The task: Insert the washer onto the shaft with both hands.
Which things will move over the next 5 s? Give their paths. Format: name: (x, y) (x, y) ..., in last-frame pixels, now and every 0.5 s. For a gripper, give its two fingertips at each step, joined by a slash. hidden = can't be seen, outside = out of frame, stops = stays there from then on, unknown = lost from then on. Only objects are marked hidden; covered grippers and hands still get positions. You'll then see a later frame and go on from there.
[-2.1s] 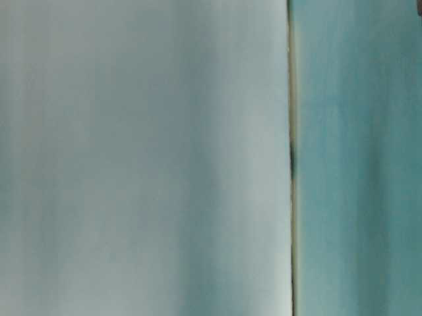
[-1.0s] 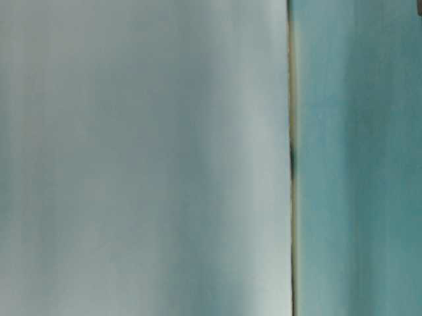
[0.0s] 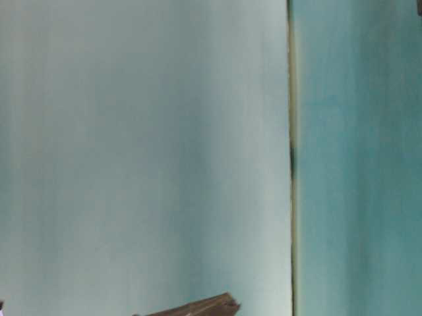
left gripper: (235, 300)/(254, 315) (285, 293)/(312, 315) (352, 293)/(389, 315) (378, 275)/(419, 299) (402, 266)/(421, 287) (412, 264)/(421, 283) (419, 266)/(421, 286) (420, 266)/(421, 286) (420, 265)/(421, 285) (421, 265)/(421, 281) (421, 264)/(421, 274)
right gripper: outside (310, 0)/(323, 0) (346, 18)/(363, 0) (384, 15)/(403, 0) (398, 13)/(418, 0) (406, 10)/(421, 0) (412, 8)/(421, 0) (414, 11)/(421, 0) (414, 13)/(421, 0) (415, 15)/(421, 0) (419, 14)/(421, 5)

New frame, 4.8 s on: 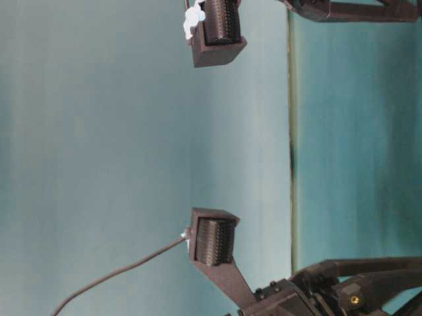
threaded steel shaft: (421, 24) hidden hidden (364, 43) (300, 60) (246, 79) (209, 92) (204, 94) (206, 94) (209, 93) (210, 95)
silver ring washer: hidden hidden hidden (351, 233) (264, 198) (206, 173) (169, 155) (168, 146) (178, 131) (188, 116) (207, 105)
left gripper: (421, 263)/(421, 276) (421, 266)/(421, 271) (404, 257)/(409, 262) (354, 237)/(360, 240) (267, 202)/(271, 204) (209, 176)/(212, 179) (172, 156)/(175, 160) (171, 145)/(174, 149) (181, 130)/(184, 134) (190, 115)/(193, 119) (212, 102)/(213, 107)
right gripper: (417, 14)/(421, 0) (421, 15)/(421, 11) (407, 19)/(413, 13) (373, 28)/(382, 22) (312, 47)/(318, 41) (259, 70)/(260, 63) (223, 85)/(222, 78) (217, 87)/(217, 80) stops

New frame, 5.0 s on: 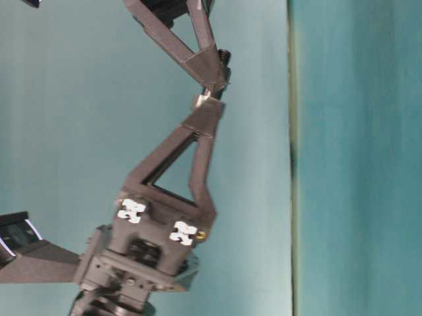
threaded steel shaft: (210, 95) (227, 97) (231, 102) (229, 103) (231, 107) (204, 108) (161, 93) (180, 88) (188, 92) (204, 86) (209, 83)
silver ring washer: (208, 105) (229, 111) (230, 107) (228, 107) (229, 114) (202, 117) (157, 99) (176, 94) (184, 99) (201, 93) (207, 89)
left gripper: (214, 101)/(214, 107) (235, 110)/(235, 114) (237, 104)/(237, 109) (235, 104)/(235, 109) (228, 94)/(230, 103) (212, 141)/(211, 146) (214, 176)/(211, 174) (221, 180)/(216, 176) (225, 183)/(219, 179) (243, 198)/(233, 192) (233, 227)/(223, 215)
right gripper: (219, 88)/(220, 81) (230, 89)/(230, 82) (244, 96)/(242, 89) (243, 97)/(241, 90) (238, 98)/(239, 91) (210, 102)/(212, 95) (169, 86)/(173, 80) (188, 81)/(192, 76) (197, 85)/(200, 80) (212, 78)/(216, 74) (217, 74)/(221, 70)

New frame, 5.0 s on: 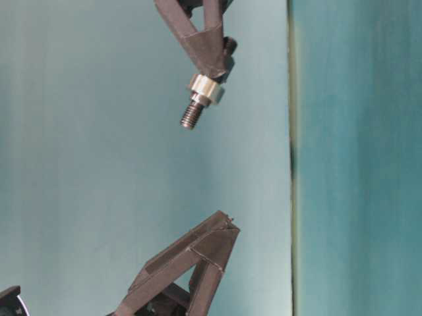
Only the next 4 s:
threaded steel shaft: (209, 83) (222, 75) (222, 75) (223, 75) (225, 74) (227, 73) (228, 72) (230, 71) (235, 65)
silver ring washer: (206, 89) (219, 82) (220, 82) (221, 81) (222, 80) (224, 79) (225, 79) (227, 77) (232, 72)
right gripper: (216, 74)/(221, 70) (231, 67)/(234, 63) (231, 66)/(234, 63) (232, 66)/(235, 63) (233, 65)/(237, 62) (235, 64)/(238, 61) (236, 64)/(239, 60) (238, 62)/(241, 59) (243, 57)/(247, 53)

